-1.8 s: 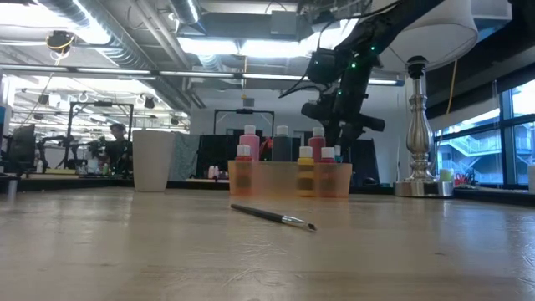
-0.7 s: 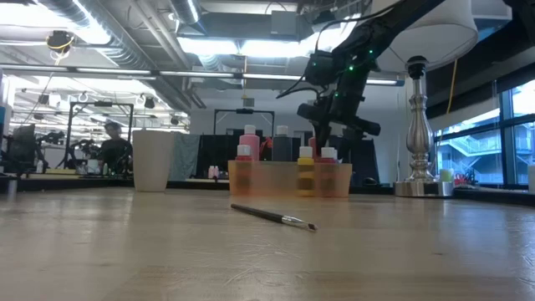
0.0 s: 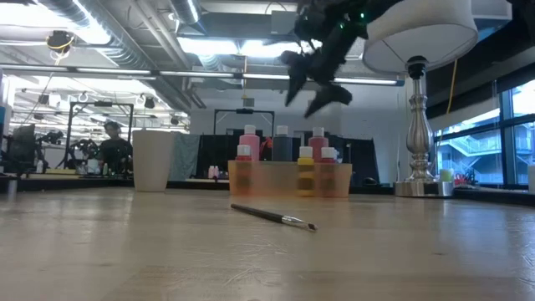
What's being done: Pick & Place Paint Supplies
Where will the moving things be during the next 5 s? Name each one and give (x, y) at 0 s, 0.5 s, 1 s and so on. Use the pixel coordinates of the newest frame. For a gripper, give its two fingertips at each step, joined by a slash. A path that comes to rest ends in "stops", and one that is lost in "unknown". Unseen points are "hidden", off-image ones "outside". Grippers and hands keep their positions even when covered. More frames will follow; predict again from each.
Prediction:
robot's right gripper: (286, 108)/(304, 119) (235, 19)/(247, 43) outside outside outside outside/(357, 15) (328, 45)/(381, 85) (300, 128)/(355, 152) (286, 215)/(338, 223) (275, 217)/(324, 223) (298, 235)/(339, 234)

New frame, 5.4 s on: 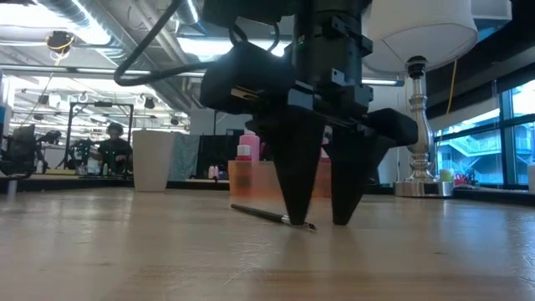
black paintbrush: (273, 217) (272, 216) (271, 215) (271, 215) (271, 215) (270, 215) (273, 213) (280, 203) (280, 176) hidden hidden
robot's right gripper: (308, 239)/(349, 237) (337, 241)/(374, 234) (330, 237)/(356, 230) (320, 237)/(342, 229) (325, 235)/(336, 230) (331, 238)/(341, 233) (339, 238)/(344, 235) (344, 238)/(344, 238) (318, 159)/(318, 159) outside outside

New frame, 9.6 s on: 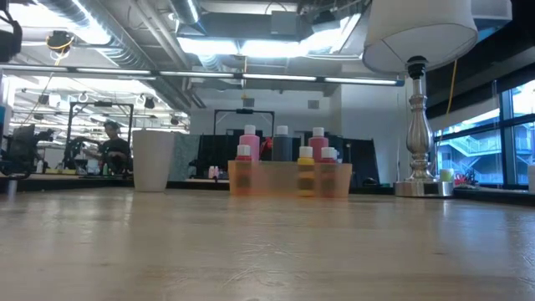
black paintbrush: hidden (112, 16) (116, 36) (143, 6) (143, 13) (153, 56) (154, 84) (148, 101) hidden hidden hidden
robot's left gripper: outside (121, 18)/(122, 17) (125, 42)/(125, 41) (155, 3)/(155, 2) (152, 17)/(152, 16) (162, 63)/(162, 62) (157, 107)/(157, 107) (155, 103)/(155, 103) (154, 105)/(155, 104) (152, 107)/(157, 104) (167, 70)/(169, 65)

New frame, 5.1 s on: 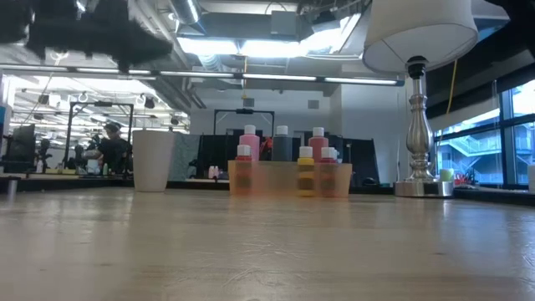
robot's left gripper: (171, 53)/(173, 48) outside outside outside outside outside outside outside outside outside outside

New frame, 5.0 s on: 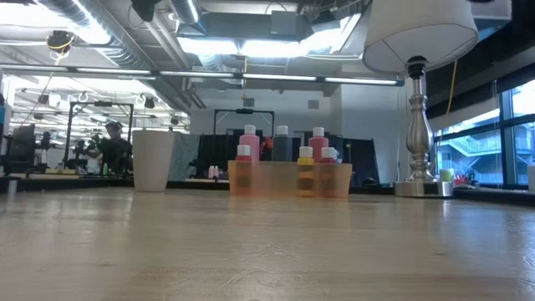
yellow paint bottle with black stripes: hidden hidden hidden hidden hidden hidden hidden (361, 43) (368, 98) (355, 125) (349, 134)
robot's right gripper: outside outside outside outside outside outside (476, 46)/(494, 60) (360, 30)/(370, 42) (367, 92)/(376, 96) (352, 113)/(359, 116) (347, 125)/(354, 127)

